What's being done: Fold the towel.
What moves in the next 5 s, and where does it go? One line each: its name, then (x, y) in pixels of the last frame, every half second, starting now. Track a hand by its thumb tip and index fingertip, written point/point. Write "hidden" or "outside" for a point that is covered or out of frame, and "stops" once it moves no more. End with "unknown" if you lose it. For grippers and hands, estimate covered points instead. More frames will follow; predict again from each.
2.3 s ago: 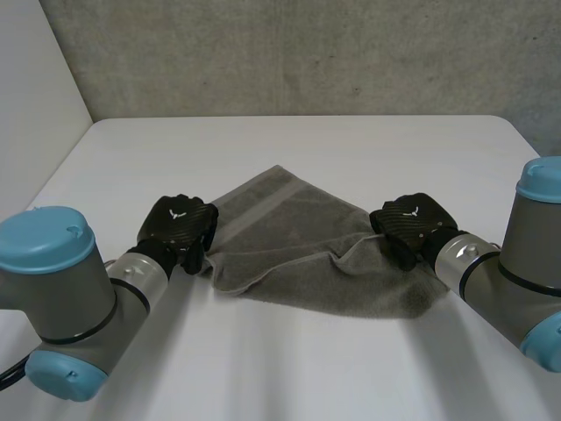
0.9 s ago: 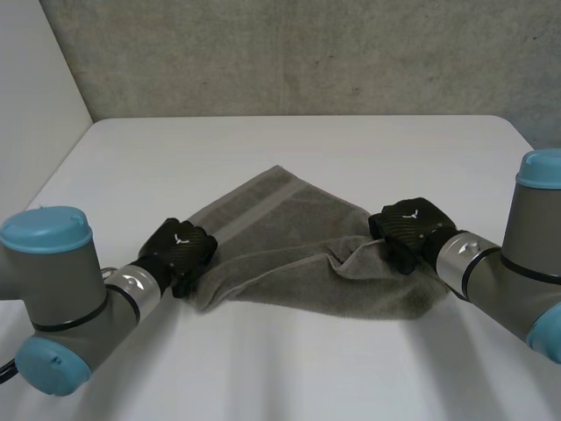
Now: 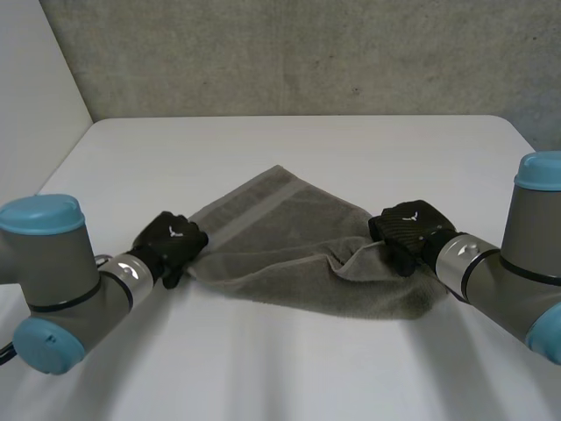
grey towel: (310, 249) (309, 257) (307, 264) (305, 257) (301, 224) (292, 187) (283, 140) (282, 158) (292, 206) (292, 195) (296, 218)
left black robot hand: (170, 284)/(197, 252) (165, 262)/(186, 232) (160, 240)/(174, 212) (156, 230)/(171, 203) (133, 191)/(149, 161) (107, 147)/(127, 113) (128, 125)/(142, 98) (149, 178)/(162, 152) (148, 260)/(167, 230) (132, 255)/(151, 223) (114, 241)/(137, 206)
right black robot hand: (406, 273)/(376, 239) (409, 272)/(381, 232) (413, 271)/(387, 225) (427, 239)/(401, 200) (466, 179)/(438, 140) (507, 143)/(471, 102) (461, 136)/(432, 101) (430, 180)/(404, 146) (469, 236)/(443, 198) (489, 224)/(470, 189) (518, 223)/(490, 189)

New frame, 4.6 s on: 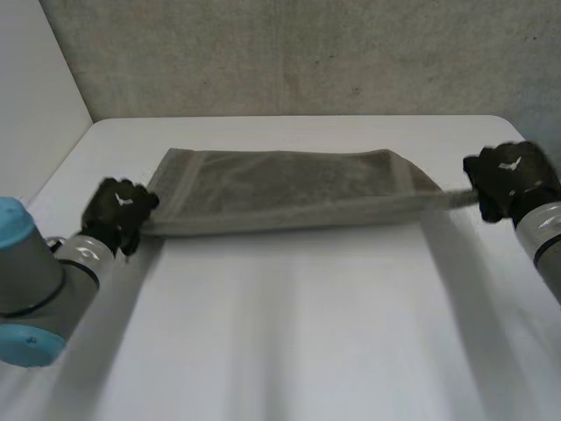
grey towel: (291, 191) (297, 224) (297, 244) (301, 230) (301, 233) (301, 233) (389, 246) (338, 246) (318, 246) (318, 246) (306, 243)
left black robot hand: (129, 251)/(147, 219) (111, 239)/(134, 202) (136, 235)/(157, 204) (159, 214)/(175, 179) (171, 247)/(194, 176) (177, 257)/(201, 177) (172, 251)/(195, 168) (174, 239)/(195, 152) (220, 243)/(248, 156) (246, 271)/(271, 193) (216, 249)/(238, 166)
right black robot hand: (491, 219)/(473, 186) (525, 224)/(494, 190) (489, 222)/(463, 189) (457, 210)/(440, 172) (460, 263)/(437, 211) (478, 260)/(459, 235) outside (267, 261)/(238, 228) (337, 252)/(306, 194) (405, 281)/(381, 231) (393, 236)/(367, 195)

